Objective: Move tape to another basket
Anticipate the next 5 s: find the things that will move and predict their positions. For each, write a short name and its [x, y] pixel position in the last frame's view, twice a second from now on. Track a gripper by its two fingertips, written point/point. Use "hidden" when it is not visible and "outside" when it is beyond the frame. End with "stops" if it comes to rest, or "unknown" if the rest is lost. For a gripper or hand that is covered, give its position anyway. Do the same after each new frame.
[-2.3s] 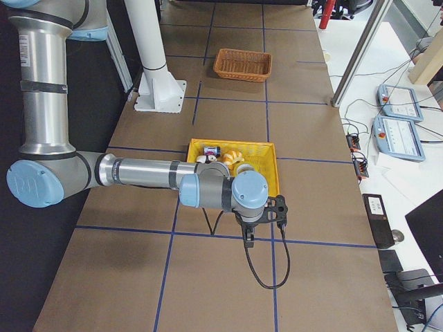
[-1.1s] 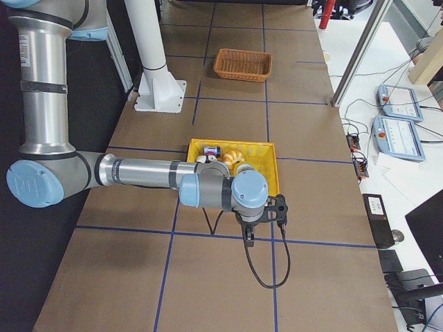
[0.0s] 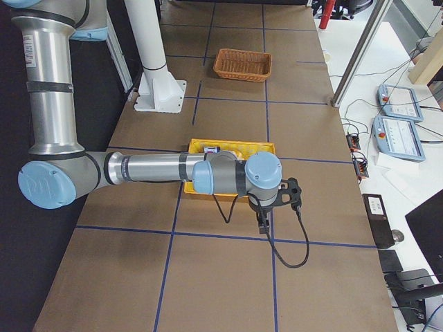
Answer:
yellow tape roll: hidden [244, 175] [244, 175] [244, 175] [244, 175] [244, 175] [244, 175] [245, 174] [249, 168] [252, 162] [256, 154]
robot's right gripper: [260, 200]/[264, 226] [266, 179]/[272, 203] [265, 161]/[267, 182] [257, 162]/[259, 181] [252, 163]/[254, 181] [252, 169]/[254, 186] [248, 171]/[250, 189] [245, 175]/[246, 192] [245, 180]/[246, 190] [246, 179]/[246, 182] [255, 162]/[255, 166]

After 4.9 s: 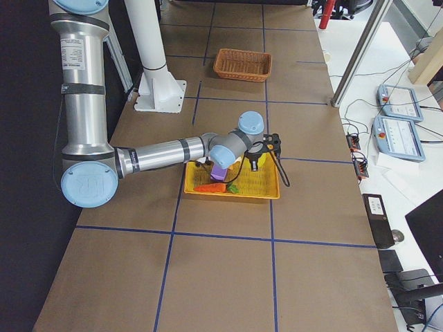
yellow tape roll: [255, 157] [256, 131] [257, 105] [246, 84] [233, 66] [224, 49] [218, 43] [212, 38] [208, 35] stops
robot's left gripper: outside outside/[249, 1] [251, 14]/[252, 17] [249, 24]/[251, 21] [240, 22]/[244, 13] [227, 22]/[233, 9] [219, 25]/[226, 11] [215, 29]/[221, 15] [212, 30]/[219, 16] stops
robot's right gripper: [254, 165]/[254, 169] [260, 139]/[260, 143] [254, 110]/[254, 114] [245, 91]/[244, 94] [233, 73]/[232, 77] [224, 56]/[223, 59] [216, 48]/[216, 52] [211, 46]/[211, 49] [208, 42]/[208, 46] stops

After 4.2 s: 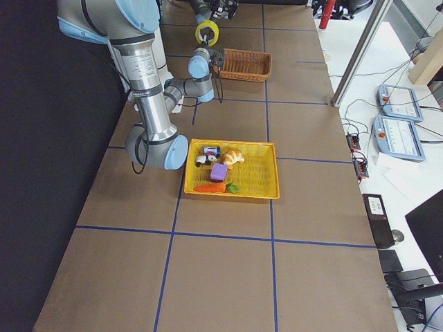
yellow tape roll: [207, 33] [207, 33] [207, 33] [208, 32] [208, 30] [219, 26] [231, 33] [234, 37] [238, 50] [241, 58] [242, 62]
robot's left gripper: [212, 30]/[219, 16] [211, 30]/[218, 16] [210, 31]/[217, 17] [211, 29]/[215, 22] [212, 27]/[214, 24] [222, 22]/[223, 19] [233, 33]/[234, 31] [238, 43]/[239, 42] [241, 53]/[240, 54] [241, 62]/[240, 64] [243, 66]/[242, 69]
robot's right gripper: [207, 41]/[206, 44] [206, 40]/[205, 44] [206, 40]/[206, 44] [207, 38]/[206, 45] [208, 33]/[206, 50] [212, 34]/[210, 52] [232, 40]/[230, 59] [253, 58]/[252, 76] [266, 87]/[268, 103] [264, 116]/[271, 131] [265, 128]/[272, 144]

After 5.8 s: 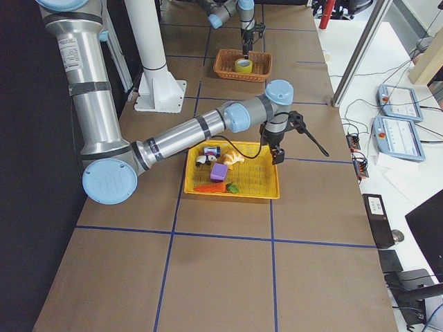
robot's left gripper: [251, 51]/[247, 59] [255, 31]/[251, 37] [253, 11]/[250, 16] [250, 0]/[247, 5] outside stops
robot's right gripper: [265, 145]/[275, 163] [256, 175]/[265, 196] [236, 204]/[241, 228] [238, 207]/[241, 232] [240, 209]/[243, 234] stops

